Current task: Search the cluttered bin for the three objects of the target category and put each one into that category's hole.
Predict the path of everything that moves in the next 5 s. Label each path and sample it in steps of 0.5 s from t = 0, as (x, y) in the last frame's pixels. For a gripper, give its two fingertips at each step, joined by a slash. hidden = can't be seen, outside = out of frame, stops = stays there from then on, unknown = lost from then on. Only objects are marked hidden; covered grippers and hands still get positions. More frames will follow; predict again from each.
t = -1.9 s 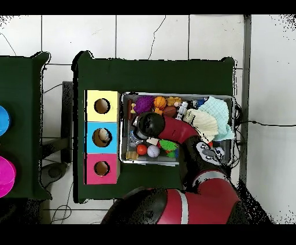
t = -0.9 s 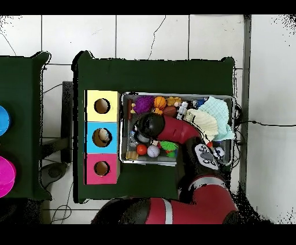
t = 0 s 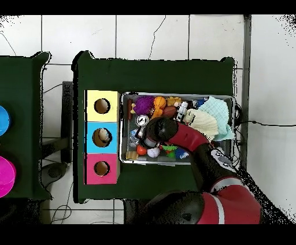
blue and silver crumpled wrapper: (136, 138) (135, 138) (135, 138) (135, 138) (135, 138) (135, 137) (137, 134) (140, 128) (144, 121) (147, 115) (147, 115)
gripper: (140, 136)/(147, 140) (132, 140)/(139, 144) (131, 141)/(139, 145) (132, 142)/(139, 144) (132, 142)/(139, 144) (134, 142)/(139, 143) (135, 142)/(140, 143) (141, 134)/(146, 135) (145, 129)/(150, 130) (148, 122)/(153, 123) (148, 124)/(151, 125)

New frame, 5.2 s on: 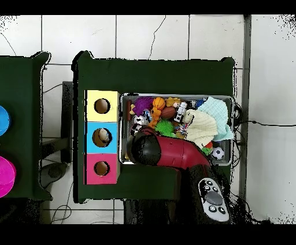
blue and silver crumpled wrapper: (147, 116) (140, 120) (133, 124) (125, 127) (119, 126) (111, 125) (105, 131) (103, 141) (101, 143) stops
gripper: (147, 127)/(149, 127) (145, 130)/(147, 130) (133, 135)/(135, 136) (124, 140)/(126, 141) (119, 137)/(121, 138) (109, 135)/(111, 136) (103, 140)/(104, 140) (104, 148)/(104, 148) (105, 156)/(105, 156) (109, 155)/(109, 155) (109, 157)/(109, 157)

